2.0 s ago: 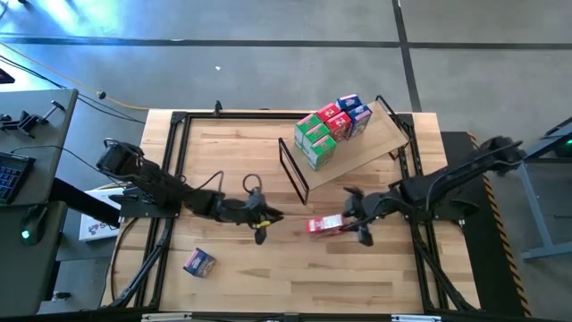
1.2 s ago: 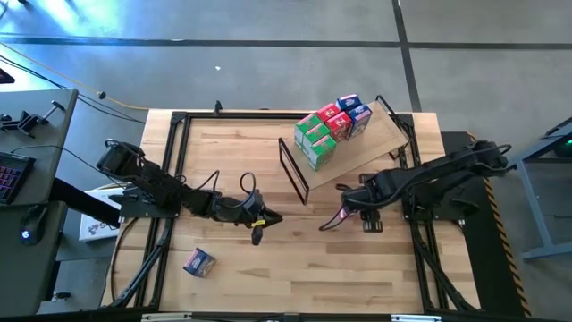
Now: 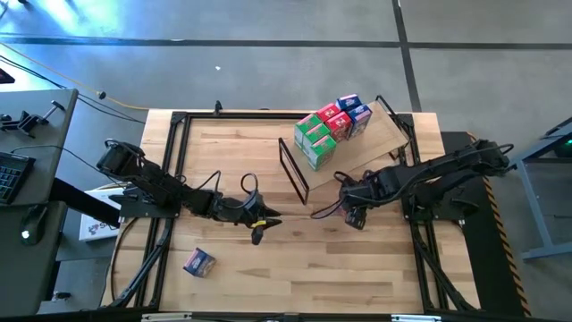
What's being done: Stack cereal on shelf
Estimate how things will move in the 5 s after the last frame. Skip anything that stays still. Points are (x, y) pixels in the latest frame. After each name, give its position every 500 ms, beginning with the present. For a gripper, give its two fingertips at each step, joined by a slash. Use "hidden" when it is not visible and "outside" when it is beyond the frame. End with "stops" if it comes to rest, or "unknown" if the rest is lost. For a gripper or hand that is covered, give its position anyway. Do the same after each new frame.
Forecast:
red cereal box: (351, 207) (351, 206) (351, 205) (351, 187) (352, 159) (353, 147) (353, 145) stops
robot's right gripper: (350, 210)/(355, 197) (350, 210)/(353, 203) (349, 211)/(351, 203) (368, 179)/(366, 169) (361, 155)/(359, 145) (357, 149)/(354, 135) (372, 148)/(373, 138) (374, 155)/(374, 154) (368, 159)/(368, 159) (359, 150)/(359, 150) (366, 147)/(366, 147)

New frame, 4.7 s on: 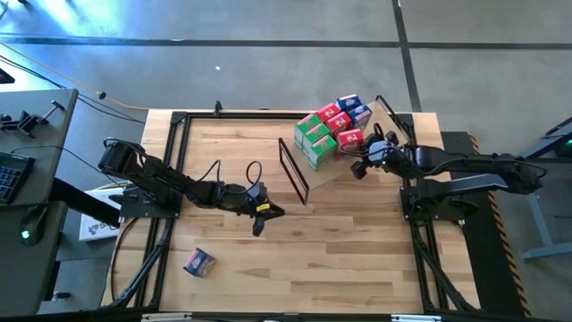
robot's left gripper: (284, 213)/(284, 215) (284, 213)/(284, 215) (284, 215)/(284, 217) (283, 219)/(283, 220) (287, 221)/(288, 224) (266, 232)/(268, 237) (208, 259)/(219, 271) (186, 268)/(201, 278) (184, 264)/(199, 273) (186, 264)/(201, 273) (188, 267)/(204, 277)
robot's right gripper: (357, 148)/(357, 148) (363, 153)/(363, 153) (355, 147)/(355, 147) (357, 150)/(357, 150) (348, 182)/(348, 182) (347, 185)/(347, 185) (347, 188)/(347, 188) stops

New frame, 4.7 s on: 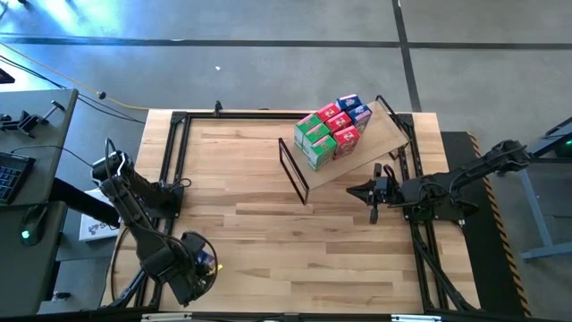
blue cereal box: (199, 263) (200, 263) (207, 258) (259, 237) (295, 228) (307, 229) (307, 230) (307, 230) (310, 230) stops
robot's left gripper: (184, 261)/(200, 271) (189, 266)/(203, 276) (200, 260)/(209, 268) (248, 236)/(254, 245) (285, 221)/(289, 231) (298, 222)/(300, 233) (299, 220)/(302, 236) (301, 225)/(301, 243) (298, 225)/(297, 240) (291, 217)/(291, 230) (291, 215)/(291, 227)
robot's right gripper: (347, 190)/(347, 190) (346, 190)/(346, 190) (346, 190)/(346, 190) (346, 193)/(346, 193) (346, 195)/(346, 195) (346, 196)/(346, 196) (346, 200)/(346, 197) (335, 225)/(334, 208) (319, 237)/(320, 220) (313, 235)/(314, 218) (311, 240)/(311, 226)

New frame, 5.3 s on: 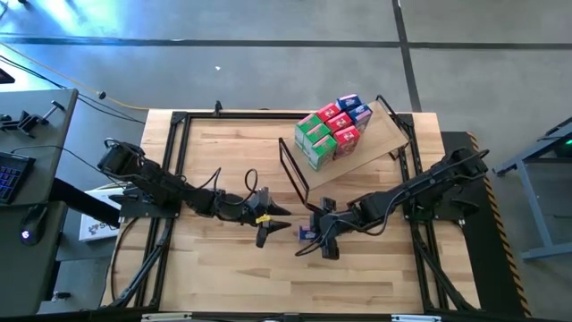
blue cereal box: (312, 233) (312, 234) (341, 207) (363, 170) (376, 145) (372, 139) (371, 138) stops
robot's left gripper: (291, 214)/(291, 224) (291, 217)/(291, 222) (293, 212)/(293, 212) (294, 207)/(294, 207) (294, 207)/(294, 207) (294, 208)/(294, 208) (294, 210)/(294, 210) (293, 204)/(293, 204) stops
robot's right gripper: (311, 241)/(311, 227) (312, 241)/(312, 232) (340, 214)/(338, 205) (381, 162)/(380, 152) (377, 150)/(376, 141) (372, 144)/(372, 131) (375, 137)/(376, 124) (378, 141)/(378, 140) (382, 136)/(383, 135) (383, 142)/(386, 137) (377, 145)/(377, 144)

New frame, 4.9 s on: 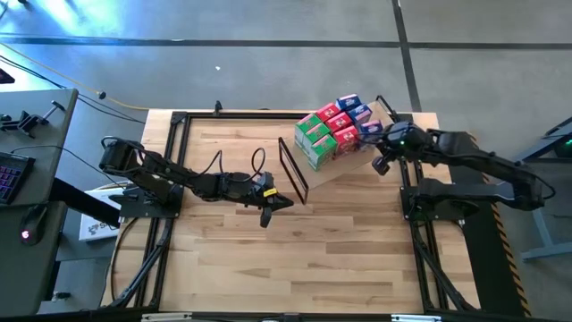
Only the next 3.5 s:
robot's left gripper: (294, 204)/(294, 204) (293, 204)/(293, 204) (288, 202)/(288, 202) (272, 198)/(272, 198) (249, 188)/(249, 188) (234, 182)/(234, 182) (224, 181)/(224, 181) (225, 176)/(225, 176)
robot's right gripper: (376, 146)/(376, 145) (373, 141)/(373, 141) (375, 137)/(375, 137) (361, 152)/(361, 152) (353, 172)/(353, 172) (356, 178)/(356, 178) (360, 173)/(360, 173) (362, 163)/(362, 163)

